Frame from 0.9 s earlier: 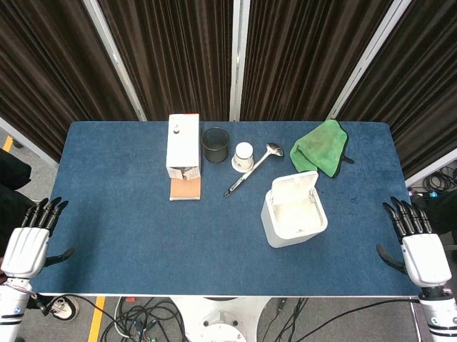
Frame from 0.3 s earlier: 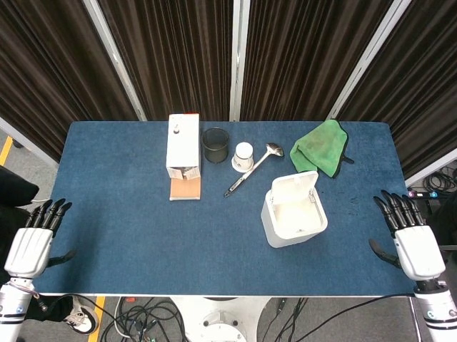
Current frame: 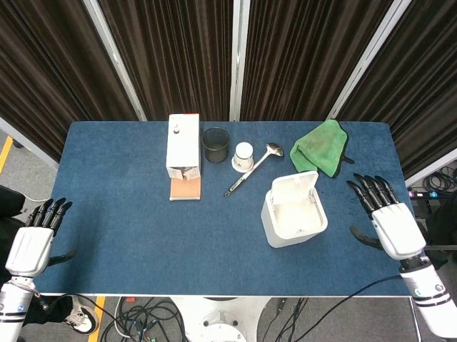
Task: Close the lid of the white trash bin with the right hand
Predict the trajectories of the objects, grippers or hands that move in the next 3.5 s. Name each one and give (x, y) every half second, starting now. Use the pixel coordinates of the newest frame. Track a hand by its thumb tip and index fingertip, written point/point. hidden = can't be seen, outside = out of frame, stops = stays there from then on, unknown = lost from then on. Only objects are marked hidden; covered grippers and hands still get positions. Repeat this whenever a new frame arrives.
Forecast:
white trash bin lid: (293, 188) (293, 188) (293, 188) (295, 192) (295, 205) (295, 210) stops
right robot hand: (351, 228)/(347, 182) (318, 199)/(297, 160) (299, 192)/(275, 161) (303, 199)/(278, 170) (313, 224)/(286, 197) (317, 232)/(290, 206) (318, 234)/(291, 208) (370, 236)/(351, 202)

